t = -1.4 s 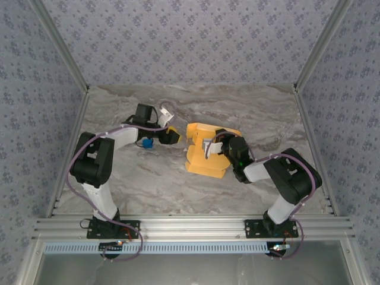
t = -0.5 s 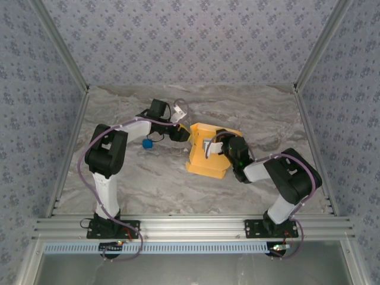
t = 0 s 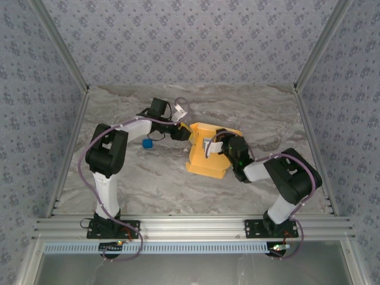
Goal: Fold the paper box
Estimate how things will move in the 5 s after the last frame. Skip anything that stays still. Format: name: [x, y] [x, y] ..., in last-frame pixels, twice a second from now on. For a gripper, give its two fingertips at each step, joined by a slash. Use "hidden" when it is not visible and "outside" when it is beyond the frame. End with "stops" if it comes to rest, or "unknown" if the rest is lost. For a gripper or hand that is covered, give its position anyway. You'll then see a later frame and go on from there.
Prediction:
robot's left gripper: [189, 131]/[193, 135] [191, 130]/[194, 135] [190, 135]/[193, 139] [192, 134]/[195, 137] [194, 136]/[196, 140] [195, 133]/[198, 137] [196, 132]/[199, 135] [196, 128]/[201, 131] [196, 127]/[200, 129] [195, 127]/[198, 128] [194, 125]/[196, 125]

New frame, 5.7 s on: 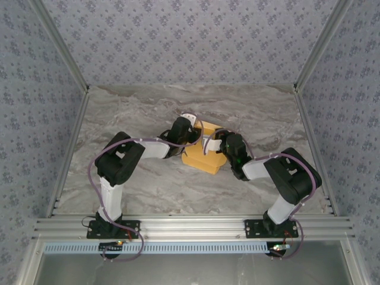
robot's right gripper: [216, 129]/[216, 129] [216, 129]/[216, 129] [217, 128]/[217, 128] [219, 128]/[219, 128] [220, 129]/[220, 129] [219, 129]/[219, 129] [219, 129]/[219, 129] [216, 129]/[216, 129] [216, 129]/[216, 129] [215, 129]/[215, 128] [212, 138]/[217, 125]

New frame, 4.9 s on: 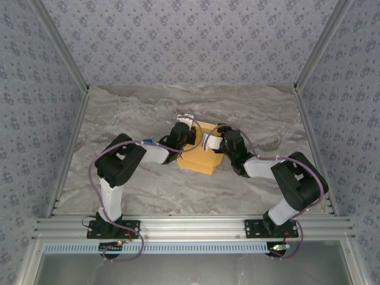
orange paper box: [202, 146] [200, 147] [197, 147] stops
robot's left gripper: [191, 127]/[192, 127] [185, 126]/[186, 126] [181, 129]/[182, 129] stops
robot's right gripper: [213, 137]/[217, 126] [211, 134]/[222, 121] [212, 130]/[229, 122] [205, 129]/[219, 127] [203, 126]/[216, 127] [201, 121]/[212, 122] [203, 121]/[216, 123] [203, 126]/[216, 129] [203, 127]/[211, 129] [205, 124]/[215, 128] [205, 139]/[219, 140]

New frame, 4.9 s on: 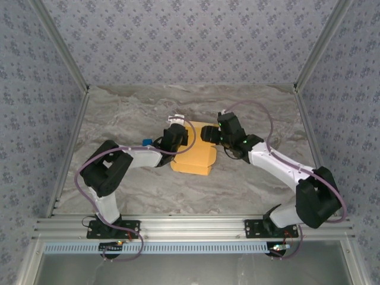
robot's right gripper: [205, 131]/[219, 133] [204, 147]/[218, 148] [206, 143]/[220, 145] [205, 140]/[215, 141] [202, 142]/[210, 142] [202, 144]/[211, 143] [216, 139]/[226, 135] [221, 138]/[228, 135] [213, 136]/[218, 134] [209, 138]/[213, 135] [205, 135]/[210, 132]

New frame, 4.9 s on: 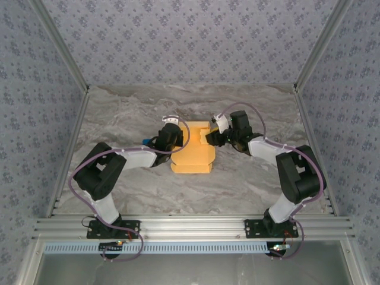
robot's right gripper: [206, 136]/[211, 132] [207, 132]/[214, 129] [210, 128]/[214, 128] [212, 130]/[215, 129] [212, 130]/[217, 129] [208, 136]/[218, 134] [206, 139]/[216, 136] [208, 137]/[214, 136] [212, 133]/[215, 133] [214, 133]/[218, 132] [211, 136]/[217, 135]

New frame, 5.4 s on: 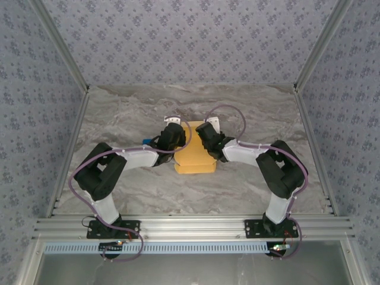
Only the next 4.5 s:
orange paper box: [195, 147] [194, 147] [193, 148] [189, 153] [180, 156] [176, 158] [182, 153] stops
robot's left gripper: [178, 130]/[179, 130] [178, 130]/[179, 130] [178, 129]/[179, 129] [176, 134]/[176, 134] [171, 137]/[172, 137] [169, 147]/[170, 148] [174, 143]/[175, 144] [177, 138]/[182, 143] [184, 121]/[191, 127] [149, 113]/[161, 116]
robot's right gripper: [212, 135]/[217, 135] [210, 136]/[219, 135] [204, 135]/[217, 133] [213, 128]/[228, 125] [214, 132]/[228, 130] [216, 135]/[230, 132] [224, 143]/[237, 141] [225, 145]/[239, 144] [207, 150]/[219, 149] [193, 158]/[202, 157]

